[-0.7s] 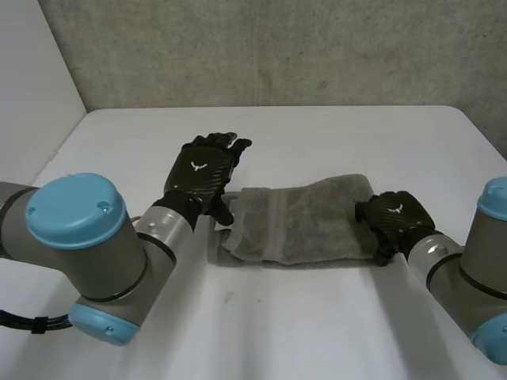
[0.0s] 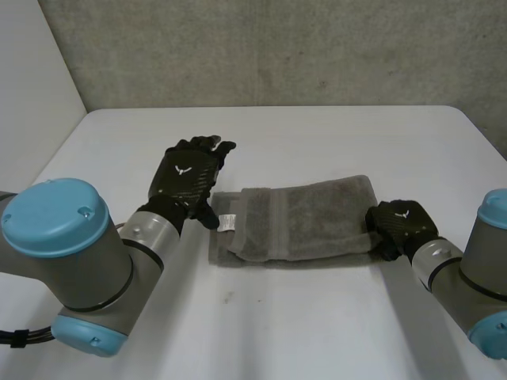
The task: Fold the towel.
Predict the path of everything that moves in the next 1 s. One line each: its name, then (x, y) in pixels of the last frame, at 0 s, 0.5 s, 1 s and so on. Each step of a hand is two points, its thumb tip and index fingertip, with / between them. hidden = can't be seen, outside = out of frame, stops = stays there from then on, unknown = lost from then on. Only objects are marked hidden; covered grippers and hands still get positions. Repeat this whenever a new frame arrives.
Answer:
grey towel: (298, 224) (257, 215) (257, 227)
left hand: (214, 226)/(234, 145) (167, 184)/(176, 99) (174, 186)/(183, 103)
right hand: (375, 252)/(370, 226) (221, 221)/(208, 196) (268, 223)/(232, 154)

